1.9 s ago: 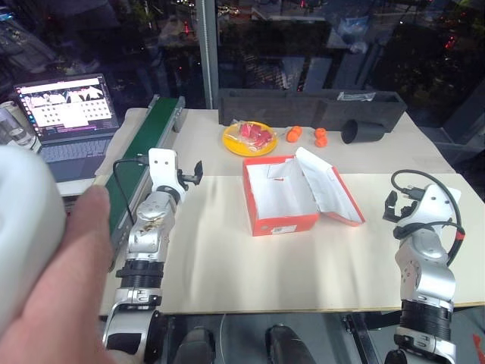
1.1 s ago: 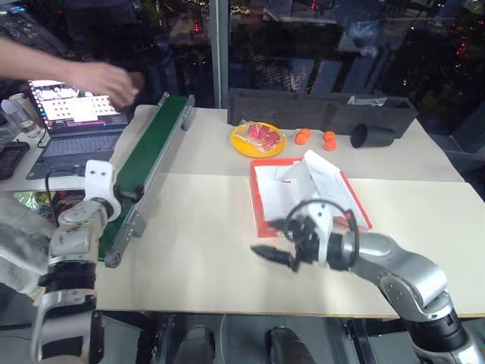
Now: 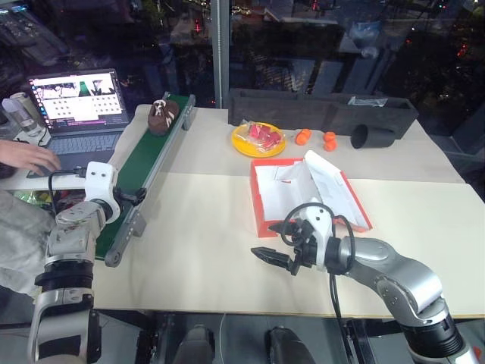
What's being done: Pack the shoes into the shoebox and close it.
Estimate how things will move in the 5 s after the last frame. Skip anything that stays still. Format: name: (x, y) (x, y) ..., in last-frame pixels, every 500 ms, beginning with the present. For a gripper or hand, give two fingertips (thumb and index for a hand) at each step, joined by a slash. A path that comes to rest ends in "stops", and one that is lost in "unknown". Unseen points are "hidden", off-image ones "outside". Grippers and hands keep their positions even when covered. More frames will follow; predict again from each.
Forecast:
brown shoe with white laces: (163, 117) (152, 134) (140, 154) (133, 165) (150, 145) (230, 119) (263, 130) (267, 137) (291, 144) (301, 178) (301, 202)
left gripper: (111, 184)/(145, 189) (111, 181)/(145, 186) (110, 179)/(144, 184) (110, 176)/(141, 182) (129, 156)/(154, 162) (215, 139)/(236, 139) (248, 147)/(268, 151) (253, 151)/(273, 158) (248, 168)/(270, 185) (251, 183)/(273, 207) (249, 184)/(270, 209)
right gripper: (251, 249)/(268, 227) (252, 250)/(269, 227) (252, 251)/(270, 229) (251, 245)/(269, 223) (251, 215)/(269, 200) (253, 143)/(265, 160) (262, 120)/(267, 144) (266, 130)/(271, 146) (290, 140)/(294, 154) (299, 175)/(306, 175) (294, 193)/(306, 183)
hand (assistant's) on the right: (42, 152)/(60, 164) (47, 155)/(67, 165) (49, 158)/(70, 165) (56, 157)/(77, 164) (57, 156)/(78, 163) (54, 155)/(75, 164) (42, 137)/(60, 145) (41, 133)/(57, 139) outside outside outside

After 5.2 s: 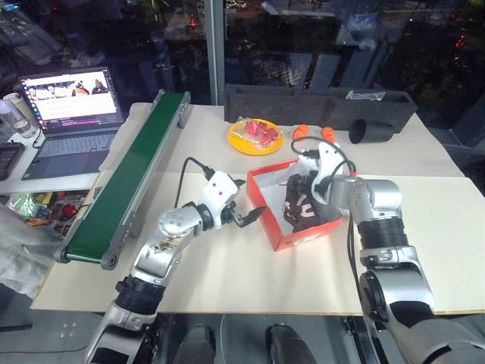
brown shoe with white laces: hidden (114, 84) (169, 99) (163, 111) (153, 130) (142, 149) (136, 155) (129, 161) (164, 150) (227, 148) (254, 150)
left gripper: (246, 181)/(267, 207) (156, 161)/(193, 163) (119, 170)/(154, 174) (121, 172)/(155, 176) (114, 166)/(148, 170) (108, 160)/(142, 165) (110, 169)/(140, 175) (112, 178)/(139, 185) (149, 166)/(175, 172) (212, 157)/(232, 162) (236, 156)/(253, 160)
right gripper: (293, 191)/(305, 180) (262, 160)/(284, 150) (243, 237)/(261, 213) (237, 243)/(255, 216) (239, 242)/(257, 217) (240, 240)/(258, 217) (241, 236)/(260, 213) (242, 231)/(263, 210) (250, 191)/(267, 184) (261, 140)/(269, 153) (267, 121)/(274, 143)
hand (assistant's) on the right: outside (112, 67)/(129, 79) (167, 82)/(182, 88) outside outside outside outside outside outside outside outside

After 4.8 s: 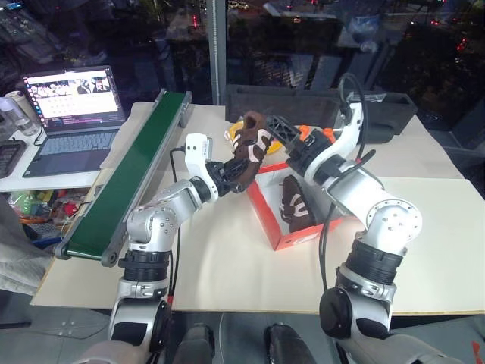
brown shoe with white laces: (298, 206) (298, 206) (298, 206) (298, 206) (298, 206) (298, 206) (299, 206) (299, 209) (309, 204) stops
brown shoe with white laces: (249, 151) (261, 147) (273, 144) (277, 147) (278, 148) (305, 150) (281, 196) (268, 199) (279, 197) (280, 197) (283, 198)
red shoebox with hinged lid: (304, 200) (304, 200) (304, 200) (304, 200) (304, 200) (304, 200) (304, 200) (301, 201) (311, 195) stops
left gripper: (231, 157)/(249, 161) (242, 155)/(260, 159) (253, 152)/(271, 157) (257, 155)/(276, 160) (259, 155)/(278, 161) (246, 180)/(261, 193) (251, 193)/(266, 208) (259, 196)/(273, 211) stops
right gripper: (267, 118)/(273, 141) (266, 124)/(275, 146) (266, 130)/(277, 150) (267, 133)/(277, 150) (271, 137)/(279, 151) (299, 138)/(305, 152) (274, 189)/(283, 178) (259, 198)/(268, 184) (285, 161)/(294, 156) (359, 191)/(366, 188) (372, 214)/(379, 209)

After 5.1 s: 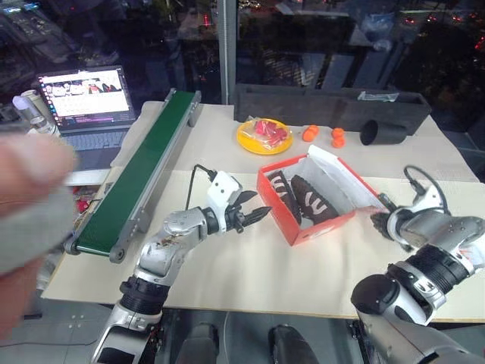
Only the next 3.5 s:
brown shoe with white laces: (313, 202) (308, 201) (305, 200) (306, 198) (301, 194) hidden hidden hidden
brown shoe with white laces: (284, 198) (279, 196) (276, 196) (278, 195) (274, 189) hidden hidden hidden
red shoebox with hinged lid: (314, 194) (310, 192) (307, 192) (315, 183) (293, 182) (282, 190) stops
left gripper: (258, 193)/(272, 208) (257, 191)/(271, 206) (258, 189)/(272, 204) (257, 188)/(271, 203) (256, 187)/(270, 202) (254, 186)/(268, 201) (245, 182)/(260, 197) (233, 177)/(249, 190)
right gripper: (371, 217)/(378, 212) (371, 228)/(377, 221) (359, 213)/(367, 207) (366, 191)/(375, 183) (336, 159)/(345, 158) (295, 192)/(306, 188) (291, 193)/(301, 180) (296, 198)/(302, 177)
hand (holding a white controller) on the left: (73, 155)/(4, 190) (162, 171)/(32, 156) (189, 147)/(65, 120) (204, 99)/(54, 93) outside outside outside outside

